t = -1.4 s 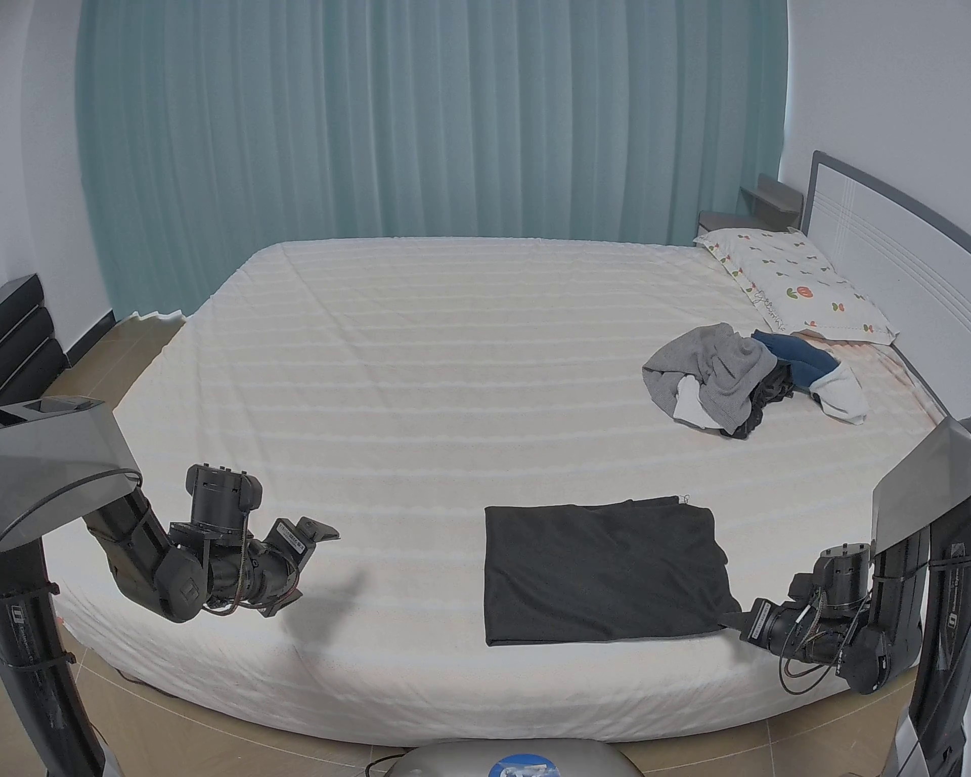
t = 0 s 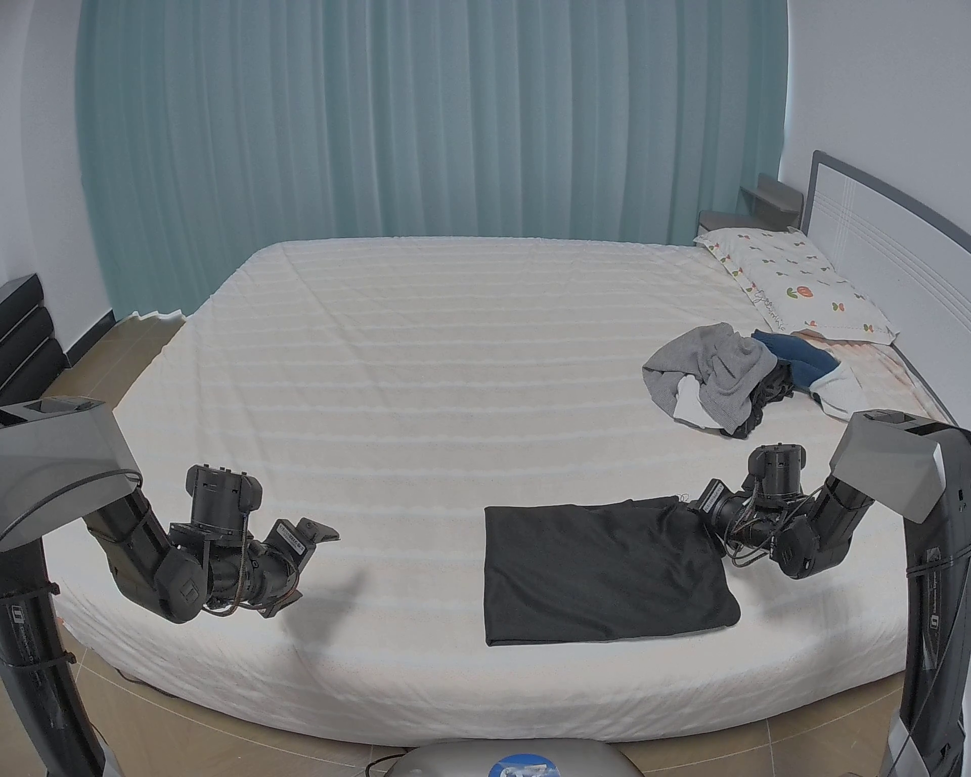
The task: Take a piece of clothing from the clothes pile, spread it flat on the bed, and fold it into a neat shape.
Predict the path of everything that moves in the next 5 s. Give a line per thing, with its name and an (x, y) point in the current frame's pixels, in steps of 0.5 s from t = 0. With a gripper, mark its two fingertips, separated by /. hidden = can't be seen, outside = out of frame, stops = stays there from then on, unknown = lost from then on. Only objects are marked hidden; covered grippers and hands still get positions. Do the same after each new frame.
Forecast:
black folded shorts: (605, 572) (605, 572) (605, 572) (605, 572) (605, 568) (600, 549) (562, 551) (510, 554) (490, 557) stops
robot's left gripper: (301, 591)/(336, 535) (301, 591)/(336, 536) (301, 591)/(336, 536) (301, 591)/(336, 535) (301, 592)/(336, 536) (302, 582)/(337, 525) (313, 577)/(349, 521) (317, 573)/(357, 520) (342, 571)/(396, 536) (357, 552)/(410, 520) (378, 545)/(393, 534)
robot's right gripper: (694, 500)/(696, 502) (706, 500)/(708, 502) (709, 498)/(711, 500) (696, 486)/(727, 521) (713, 496)/(748, 537) (720, 498)/(755, 539) (703, 510)/(741, 549) (697, 523)/(736, 560) (691, 533)/(731, 570) stops

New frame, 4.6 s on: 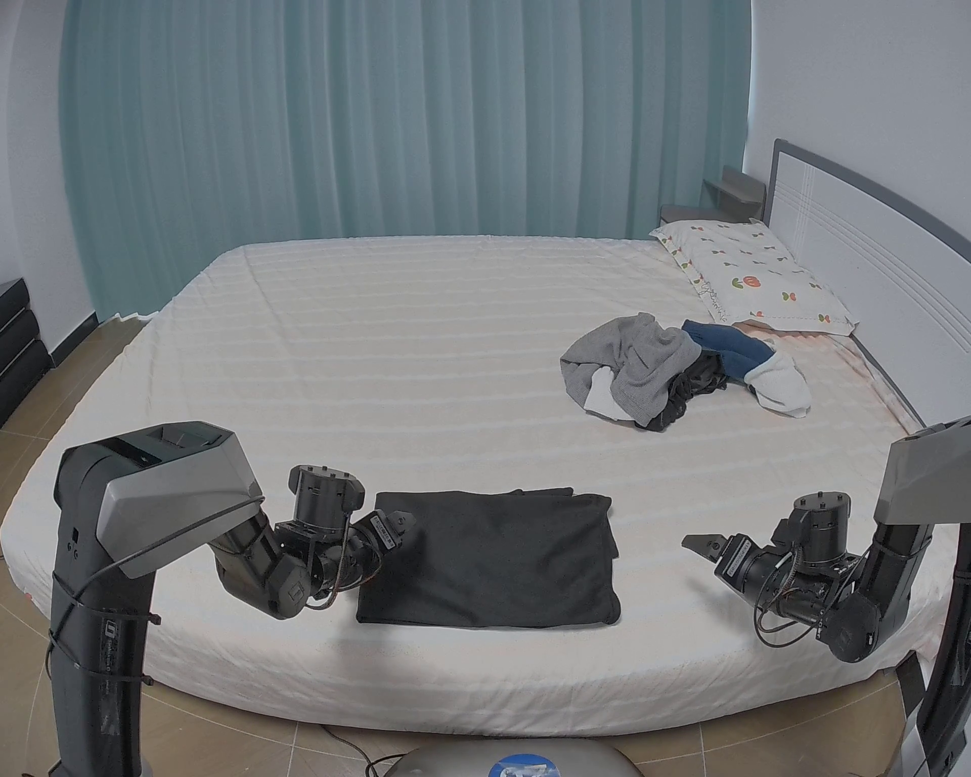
black folded shorts: (490, 557) (489, 557) (489, 557) (483, 558) (463, 561) (447, 563) (448, 566) (450, 569) (454, 574) stops
robot's left gripper: (361, 552)/(413, 520) (379, 541)/(383, 538) (375, 542)/(378, 540) (367, 538)/(370, 536) (341, 537)/(344, 535) (328, 541)/(331, 539) (330, 545)/(332, 543) (332, 548)/(335, 545) (319, 581)/(366, 539) (271, 549)/(316, 499) (183, 502)/(235, 452)
robot's right gripper: (688, 534)/(728, 570) (685, 535)/(725, 571) (686, 535)/(726, 571) (686, 534)/(726, 570) (683, 534)/(724, 570) (668, 531)/(711, 565) (644, 530)/(690, 563) (619, 530)/(670, 561) (622, 533)/(672, 564) (680, 528)/(727, 561) (791, 495)/(829, 528)

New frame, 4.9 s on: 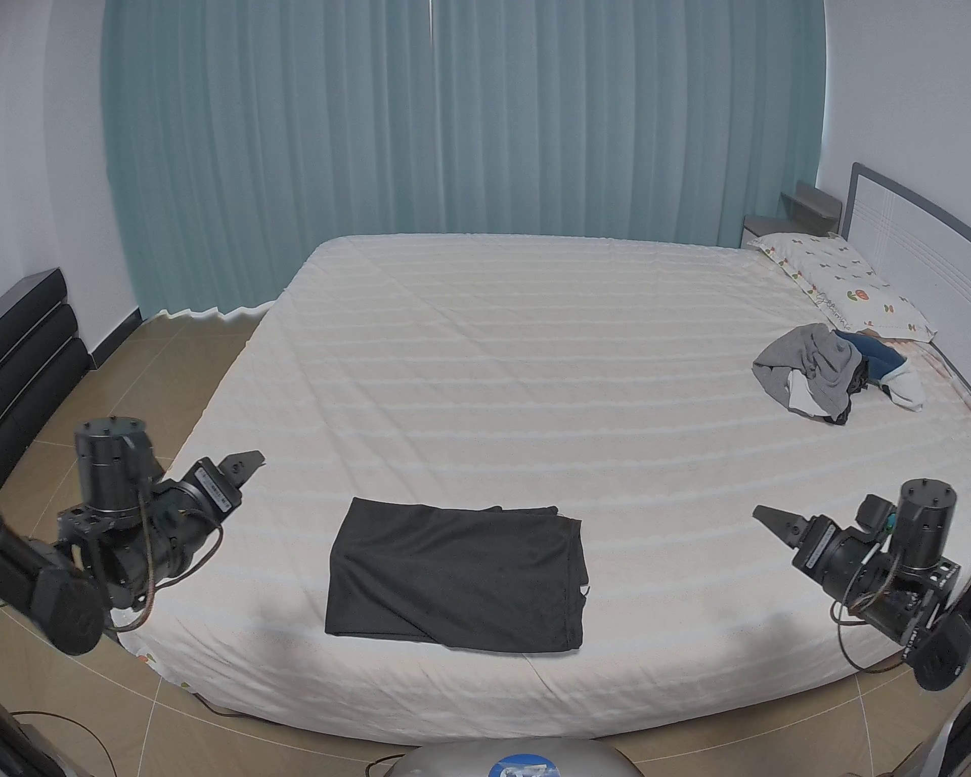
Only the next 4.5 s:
robot's left gripper: (203, 507)/(253, 456) (98, 500)/(152, 463) outside/(48, 531) outside outside/(29, 615) (8, 634)/(71, 652) (22, 636)/(84, 660) (31, 641)/(91, 664) (50, 649)/(118, 687) (45, 647)/(113, 683)
robot's right gripper: (768, 501)/(808, 535) (864, 523)/(899, 539) (903, 628)/(942, 608) (941, 635)/outside (928, 637)/outside (904, 662)/(958, 625) stops

